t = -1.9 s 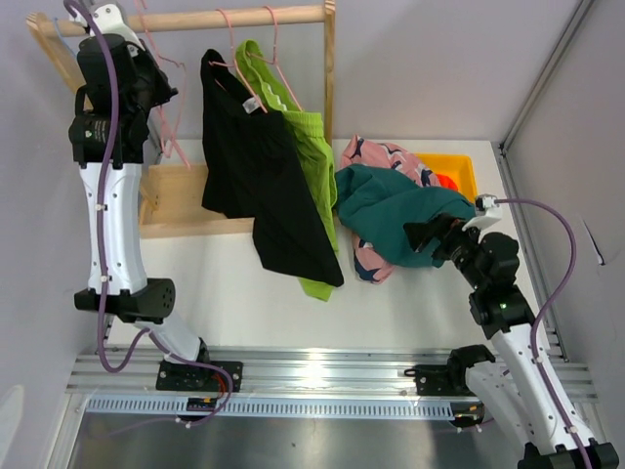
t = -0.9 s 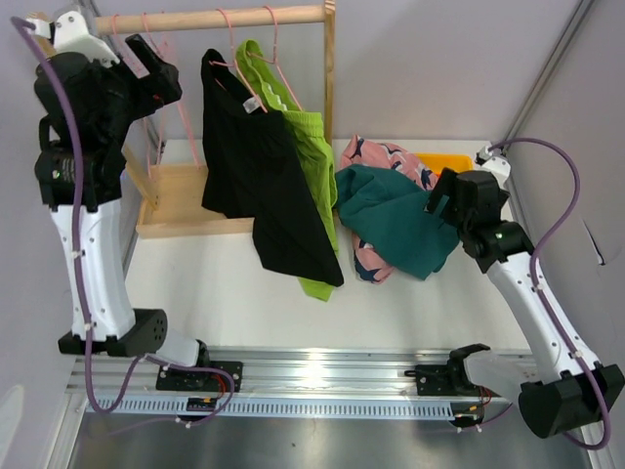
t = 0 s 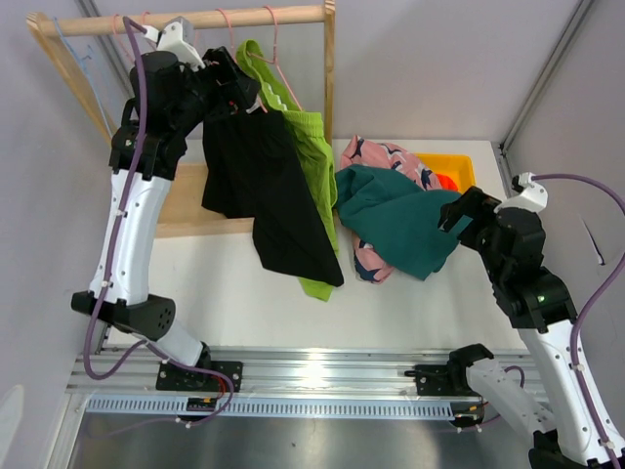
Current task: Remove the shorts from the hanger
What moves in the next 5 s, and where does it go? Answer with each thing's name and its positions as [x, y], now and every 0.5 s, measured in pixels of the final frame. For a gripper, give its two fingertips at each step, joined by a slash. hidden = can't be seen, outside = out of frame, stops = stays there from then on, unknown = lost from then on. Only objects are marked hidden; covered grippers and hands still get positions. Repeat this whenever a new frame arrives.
black shorts: [262, 178] [262, 178] [251, 173] [234, 164] [221, 161] [229, 169] [245, 197] [256, 223] [267, 219] [435, 231] [436, 176]
pink wire hanger: [164, 100] [159, 100] [160, 101] [168, 106] [173, 106] [173, 105] [169, 101] [168, 94] [168, 92] [169, 90] [173, 87]
pink wire hanger: [237, 78] [237, 78] [237, 77] [214, 69] [204, 72] [200, 79] [204, 119] [203, 163] [180, 207] [186, 209] [186, 208]
robot's left gripper: [225, 96]/[258, 85] [240, 92]/[266, 82] [255, 83]/[255, 83] [232, 76]/[232, 76] [223, 82]/[223, 82] [220, 88]/[220, 88] [221, 113]/[221, 113] [217, 146]/[217, 146] [190, 181]/[190, 181] [200, 193]/[200, 193] [199, 189]/[199, 189]
robot's right gripper: [445, 206]/[480, 222] [442, 212]/[478, 226] [437, 215]/[473, 227] [362, 196]/[394, 184] [235, 222]/[269, 199] [229, 208]/[235, 204] [243, 289]/[243, 289] [247, 224]/[247, 224] [281, 212]/[281, 212] [457, 98]/[457, 98] [448, 43]/[448, 43]

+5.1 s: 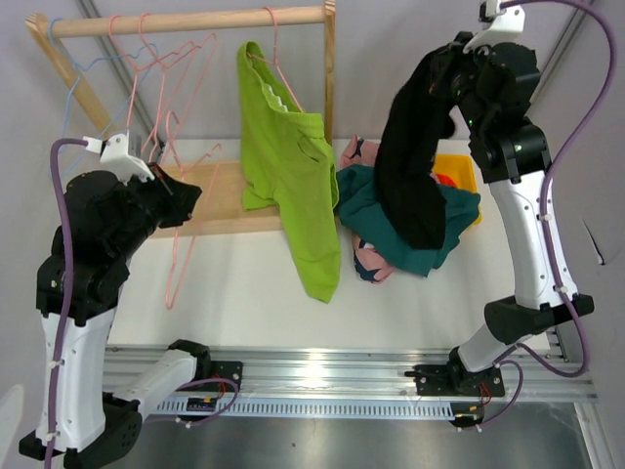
black shorts: [416, 151] [397, 195] [397, 198] [398, 201] stops
pink wire hanger: [174, 86] [174, 86] [172, 89] [171, 93] [170, 96] [164, 96] [165, 94] [180, 94] [176, 94] stops
pink wire hanger: [186, 207] [191, 191] [191, 148] [191, 106] [189, 86] [190, 86] [195, 90] [201, 93] [201, 93] [199, 93] [195, 93]
robot's left gripper: [199, 188]/[199, 188] [204, 174]/[204, 174] [190, 101]/[190, 101] [207, 81]/[207, 81] [196, 65]/[196, 65] [199, 73]/[199, 73] [169, 87]/[196, 72] [217, 71]/[245, 62] [259, 82]/[285, 73] [287, 83]/[304, 77] [298, 84]/[298, 84]
robot's right gripper: [434, 57]/[434, 57] [419, 165]/[419, 165] [409, 181]/[439, 192] [400, 218]/[430, 223] [385, 237]/[414, 239] [384, 239]/[414, 241] [383, 241]/[413, 243] [385, 246]/[415, 247] [390, 250]/[421, 252] stops

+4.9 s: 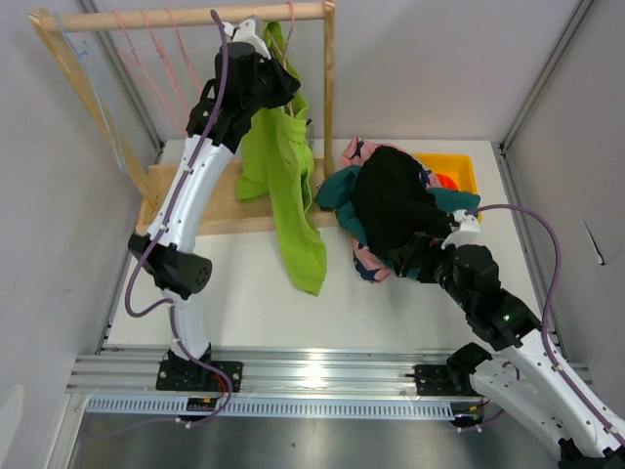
black shorts: [394, 204] [389, 198] [381, 223] stops
lime green shorts: [283, 164] [275, 158] [267, 174] [266, 181] [265, 181] [265, 185] [276, 210] [307, 203] [376, 140] [400, 166] [400, 193]
pink wire hanger: [284, 68] [262, 66] [255, 76] [250, 86] [250, 86] [243, 91] [232, 125] [227, 168] [217, 206] [217, 209] [224, 165]
robot's left gripper: [298, 84]/[298, 84] [278, 75]/[278, 75] [270, 90]/[270, 90] [265, 102]/[265, 102] [265, 102]/[265, 102] [258, 100]/[258, 100] [242, 97]/[242, 97] [231, 181]/[231, 181] [226, 208]/[226, 208] [230, 207]/[230, 207] [236, 168]/[236, 168]
robot's right gripper: [391, 252]/[422, 253] [363, 215]/[394, 202] [386, 155]/[424, 160] [270, 213]/[309, 197] [231, 220]/[269, 204] [259, 253]/[259, 253] [261, 287]/[261, 287] [312, 149]/[312, 149] [424, 43]/[424, 43] [470, 51]/[470, 51] [397, 192]/[397, 192]

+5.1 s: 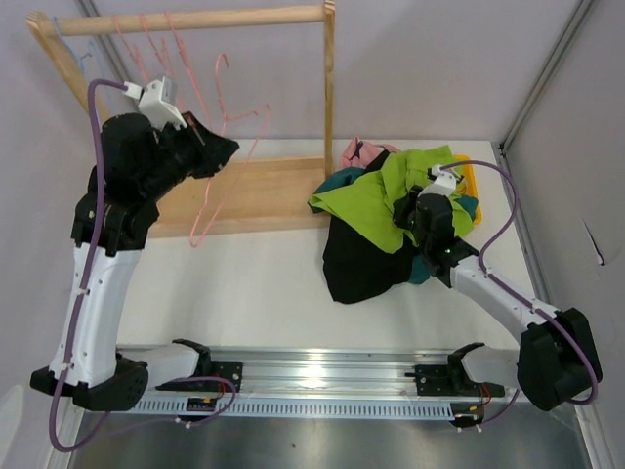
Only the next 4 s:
pink wire hanger: [227, 149] [244, 101] [254, 89] [259, 92] stops
robot's left gripper: [236, 144]/[236, 144] [253, 91]/[253, 91] [260, 67]/[260, 67] [246, 108]/[275, 96] [181, 144]/[215, 143] [157, 248]/[194, 245] [157, 266]/[192, 262] stops
robot's right gripper: [396, 202]/[399, 203] [374, 220]/[405, 223] [352, 266]/[383, 259] [352, 263]/[384, 256] [372, 248]/[407, 242] [417, 257]/[448, 250] [449, 261]/[479, 257] stops

